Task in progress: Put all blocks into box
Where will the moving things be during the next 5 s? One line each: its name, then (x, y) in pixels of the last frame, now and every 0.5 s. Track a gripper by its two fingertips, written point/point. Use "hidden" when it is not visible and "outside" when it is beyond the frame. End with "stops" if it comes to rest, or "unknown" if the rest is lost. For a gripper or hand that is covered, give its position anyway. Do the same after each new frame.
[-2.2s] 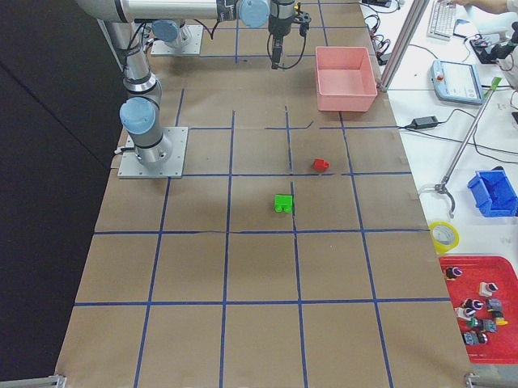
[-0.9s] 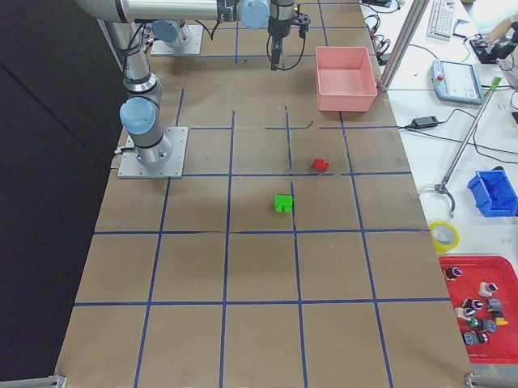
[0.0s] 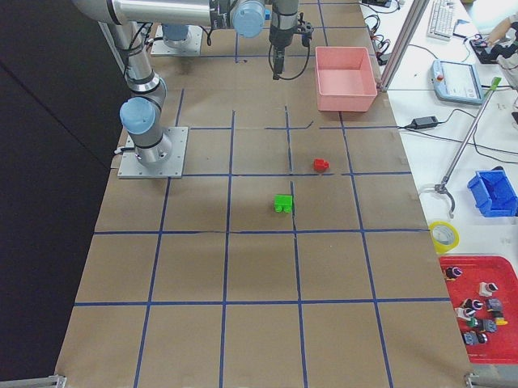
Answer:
robot's left gripper: outside outside outside outside outside/(267, 2) (264, 4)/(267, 11) (263, 9)/(266, 16) (263, 11)/(265, 18) (262, 12)/(265, 19) (263, 14)/(265, 18) (270, 5)/(271, 10)
robot's right gripper: (276, 63)/(276, 79) (276, 83)/(275, 102) (271, 108)/(271, 129) (272, 128)/(271, 148) (281, 142)/(279, 163) (293, 165)/(291, 186) (295, 181)/(292, 201) (292, 186)/(288, 206) (287, 189)/(286, 209) (284, 192)/(283, 213) (283, 194)/(282, 214)

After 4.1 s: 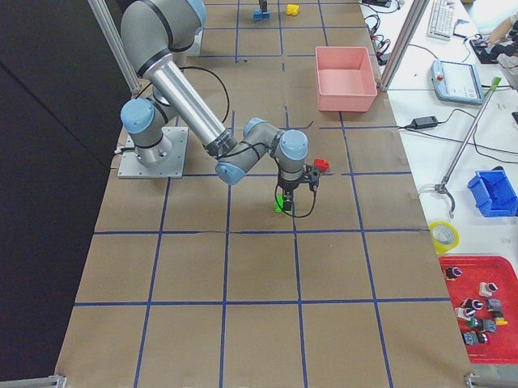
green block: (283, 203) (283, 203) (283, 203) (283, 203) (289, 191) (295, 179) (305, 160) (328, 121) (345, 83) (350, 69) (347, 78)
blue block: (261, 15) hidden hidden hidden hidden hidden (337, 34) hidden hidden (332, 75) (332, 75)
robot's left gripper: (263, 13)/(265, 19) (263, 13)/(265, 18) (272, 3)/(273, 7) outside outside (334, 6)/(333, 12) (341, 39)/(340, 46) (343, 47)/(342, 57) (343, 24)/(343, 35) outside/(329, 2) outside
robot's right gripper: (286, 189)/(286, 210) (284, 193)/(283, 213) (283, 194)/(282, 214) (283, 196)/(282, 213) (284, 199)/(283, 213) (286, 187)/(285, 201) (308, 156)/(305, 169) (329, 117)/(324, 129) (343, 79)/(336, 90) (361, 54)/(354, 64) (353, 54)/(346, 64)

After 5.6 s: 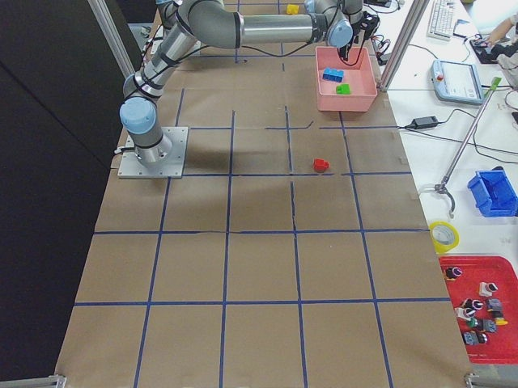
red block: (321, 165) (321, 165) (321, 165) (321, 165) (321, 165) (321, 165) (321, 165) (321, 165) (322, 163) (325, 151) (329, 130)
yellow block: (292, 10) (292, 10) (292, 10) (292, 10) (292, 10) (292, 10) (292, 10) (293, 10) (295, 8) (300, 1) (315, 2)
robot's left gripper: outside outside/(285, 6) (292, 3)/(286, 10) (298, 2)/(292, 10) (298, 8)/(292, 15) (295, 8)/(289, 15) (294, 8)/(288, 15) (295, 8)/(290, 14) (296, 9)/(292, 14) (300, 3)/(296, 8) outside
robot's right gripper: (355, 45)/(346, 61) (356, 53)/(349, 69) (338, 103)/(332, 119) (321, 138)/(314, 153) (315, 152)/(310, 168) (316, 154)/(312, 171) (320, 157)/(316, 174) (321, 158)/(317, 173) (320, 163)/(318, 169) (324, 152)/(323, 158) (326, 126)/(324, 133)

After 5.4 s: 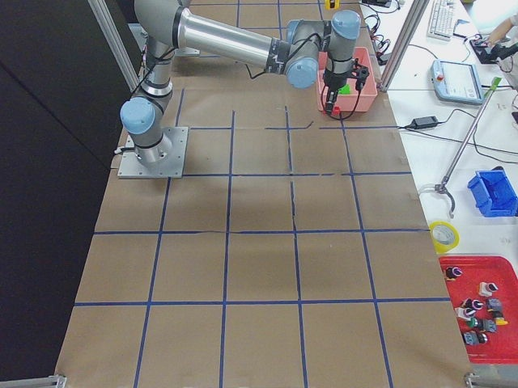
red block: (333, 110) (337, 102) (340, 94) (344, 86) (349, 76) (353, 67) (349, 75) (346, 81) stops
yellow block: (331, 3) (338, 29) (346, 56) (351, 74) stops
robot's left gripper: (332, 4)/(332, 9) (340, 36)/(343, 39) (343, 50)/(347, 54) (341, 39)/(347, 45) outside/(328, 7) outside outside outside stops
robot's right gripper: (331, 107)/(329, 114) (333, 98)/(330, 105) (339, 90)/(335, 96) (344, 85)/(341, 92) (347, 75)/(344, 82) (353, 65)/(350, 71) (351, 62)/(348, 68) (353, 54)/(346, 71) (349, 41)/(345, 59) (318, 43)/(320, 61) (292, 47)/(294, 64)

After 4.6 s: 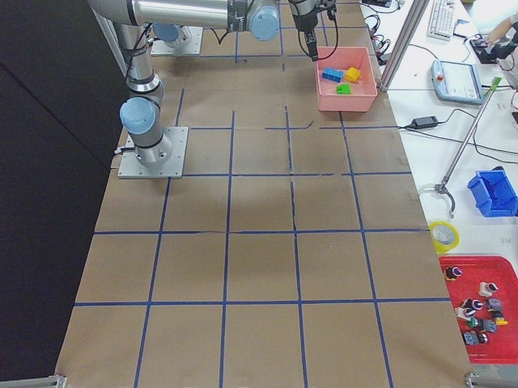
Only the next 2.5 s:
robot's right gripper: (312, 44)/(315, 61) (288, 48)/(290, 65) (273, 41)/(275, 58) (266, 47)/(267, 63) stops

